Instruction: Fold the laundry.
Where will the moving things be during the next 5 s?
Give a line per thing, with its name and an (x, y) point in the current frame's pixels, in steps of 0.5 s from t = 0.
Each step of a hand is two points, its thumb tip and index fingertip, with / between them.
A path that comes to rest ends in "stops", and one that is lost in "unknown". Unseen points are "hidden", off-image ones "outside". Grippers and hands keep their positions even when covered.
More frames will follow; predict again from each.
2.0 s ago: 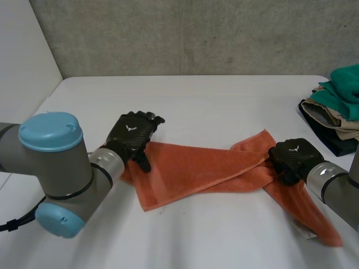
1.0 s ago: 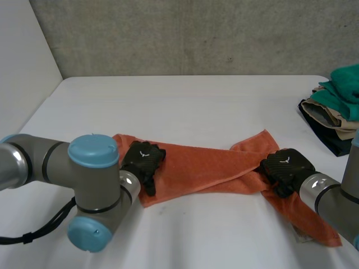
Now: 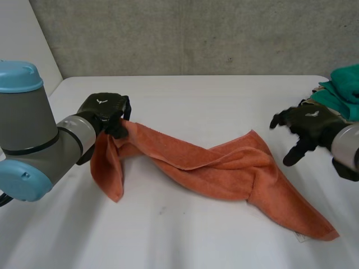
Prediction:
orange towel: (216, 173) (207, 165) (191, 80) (174, 79) (165, 136) (163, 136) (164, 135) (196, 166) (189, 159) (182, 151) (179, 149)
left robot hand: (124, 135)/(127, 118) (122, 113)/(124, 97) outside outside (93, 117)/(93, 104) (89, 115)/(88, 102) (88, 110)/(87, 97) (104, 145)/(105, 132) (101, 152)/(104, 132) (97, 160)/(104, 132) (105, 176)/(117, 145)
right robot hand: (287, 163)/(272, 127) (260, 169)/(249, 140) (260, 70)/(256, 58) (254, 77)/(245, 58) (239, 152)/(219, 121) (237, 140)/(207, 122) (248, 123)/(231, 109) (309, 146)/(297, 135) (294, 152)/(283, 139) (279, 157)/(269, 142) (271, 164)/(263, 147)

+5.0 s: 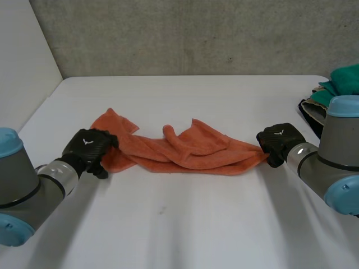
orange towel: (179, 149) (180, 146) (185, 123) (195, 67) (187, 74) (178, 121) (179, 123) (180, 119) (190, 140) (194, 145) (174, 14)
left robot hand: (105, 176)/(117, 145) (103, 157)/(115, 130) (96, 117)/(103, 98) outside (91, 105)/(91, 94) (91, 149)/(97, 137) (102, 158)/(111, 133) (98, 142)/(103, 118) (68, 179)/(84, 151) (73, 131)/(86, 108) (34, 28)/(33, 13)
right robot hand: (271, 164)/(263, 147) (275, 160)/(267, 144) (296, 127)/(288, 112) outside (271, 108)/(265, 92) (268, 149)/(260, 131) (272, 151)/(264, 132) (278, 149)/(270, 130) (306, 175)/(290, 159) (312, 122)/(298, 108) (324, 13)/(318, 3)

